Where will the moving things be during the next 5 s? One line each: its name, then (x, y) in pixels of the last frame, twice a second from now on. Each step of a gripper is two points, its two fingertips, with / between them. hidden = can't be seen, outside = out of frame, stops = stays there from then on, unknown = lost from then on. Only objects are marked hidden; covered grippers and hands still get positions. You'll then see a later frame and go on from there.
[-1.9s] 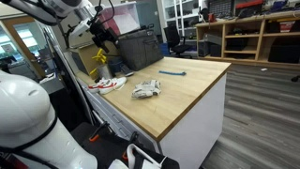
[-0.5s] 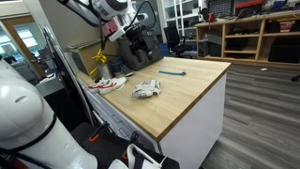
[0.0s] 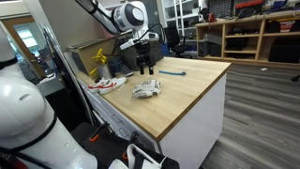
gripper: (152, 74)/(143, 74) (154, 79)/(146, 77) (164, 82)/(158, 81) (164, 82)/(162, 82) (155, 83)/(158, 84) (149, 86)/(154, 87) (151, 85)/(156, 85) (150, 84)/(155, 82) (154, 87)/(159, 86) (154, 90)/(157, 89) (151, 89)/(154, 87)

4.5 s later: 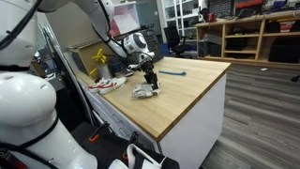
white patterned cloth: (147, 90) (147, 90) (146, 90) (146, 88) (145, 83) (144, 78) (150, 72) (160, 67) (169, 62) (173, 55) (172, 50)
gripper: (155, 89)/(157, 89) (151, 89)/(155, 87) (151, 90)/(153, 89) (152, 87)/(152, 87) (150, 72)/(150, 72) (143, 60)/(143, 59) (144, 55)/(144, 55) (155, 49)/(155, 49) (166, 33)/(166, 33) (171, 20)/(171, 20) (171, 16)/(171, 16)

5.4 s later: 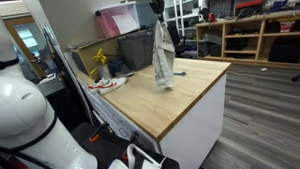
white patterned cloth: (164, 55) (166, 46) (168, 37) (168, 34) (168, 31) (170, 31) (175, 46) (164, 78) stops
gripper: (162, 22)/(162, 22) (172, 10)/(172, 10) outside outside outside outside (167, 0)/outside (152, 14)/(152, 13) (154, 16)/(153, 15) (160, 36)/(161, 36) (166, 60)/(169, 60)

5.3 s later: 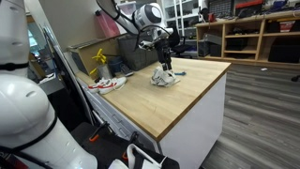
white patterned cloth: (164, 77) (164, 77) (164, 78) (164, 78) (164, 78) (164, 78) (165, 79) (165, 78) (169, 64) (171, 54) (164, 55)
gripper: (166, 70)/(170, 70) (162, 72)/(166, 70) (156, 79)/(159, 76) (159, 69)/(160, 65) (166, 69)/(168, 65) (164, 79)/(167, 76) (161, 80)/(162, 79) (162, 72)/(162, 72) (167, 41)/(167, 41) (164, 21)/(164, 21) (150, 21)/(150, 21)

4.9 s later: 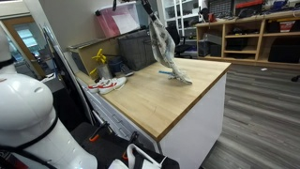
white patterned cloth: (165, 50) (162, 67) (158, 84) stops
gripper: (155, 20)/(155, 20) (132, 23)/(132, 23) (119, 24)/(117, 26) (136, 29)/(132, 30) (149, 56)/(146, 55) (149, 72)/(147, 71) (148, 81)/(146, 80) (148, 82)/(146, 80) (150, 91)/(149, 89) stops

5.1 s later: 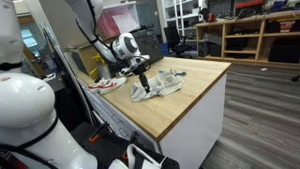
gripper: (148, 92)/(148, 89) (149, 92)/(149, 89) (143, 93)/(144, 89) (139, 92)/(140, 89) (137, 91)/(139, 87) (138, 91)/(139, 87) (140, 87)/(141, 83) (140, 85)/(142, 80) (136, 89)/(139, 84) stops

